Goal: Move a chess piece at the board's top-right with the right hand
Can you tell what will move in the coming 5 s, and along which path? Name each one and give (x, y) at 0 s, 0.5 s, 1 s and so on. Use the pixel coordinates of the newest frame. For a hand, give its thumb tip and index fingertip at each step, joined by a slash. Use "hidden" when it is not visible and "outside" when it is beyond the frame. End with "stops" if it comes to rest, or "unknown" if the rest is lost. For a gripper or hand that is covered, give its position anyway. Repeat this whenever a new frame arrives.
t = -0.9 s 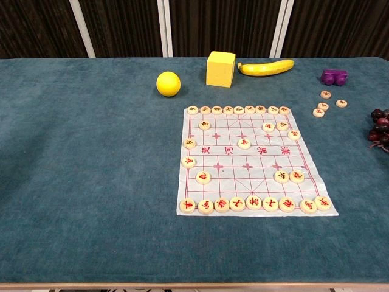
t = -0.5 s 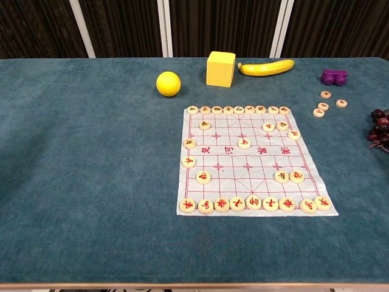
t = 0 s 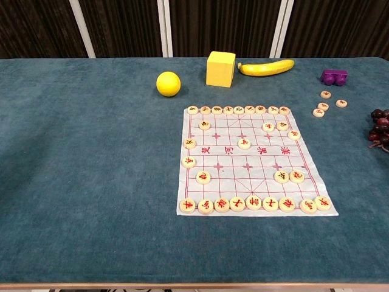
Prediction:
round wooden chess piece with red character: (268, 127) (268, 127) (268, 127) (268, 127) (268, 127) (268, 127) (268, 127) (268, 127) (268, 128) (264, 123) (275, 114)
right robot hand: outside outside outside (327, 130)/(310, 106) (286, 132)/(277, 115) (269, 131)/(264, 118) (269, 132)/(266, 120) (270, 133)/(267, 122) (271, 134)/(269, 123) (267, 128)/(265, 117) (277, 120)/(275, 109)

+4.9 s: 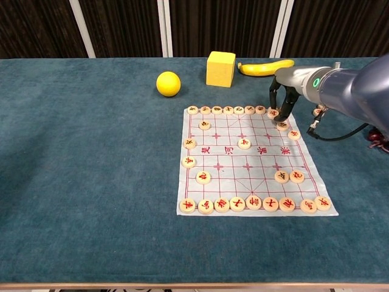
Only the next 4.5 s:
round wooden chess piece with red character: (274, 114) (280, 116) (282, 121) stops
right robot hand: (276, 119)/(274, 108) (283, 121)/(281, 110) (284, 126)/(283, 115) (285, 126)/(283, 115) (286, 126)/(283, 115) (286, 127)/(283, 117) (284, 122)/(279, 110) (299, 104)/(289, 82) (323, 82)/(308, 46) outside

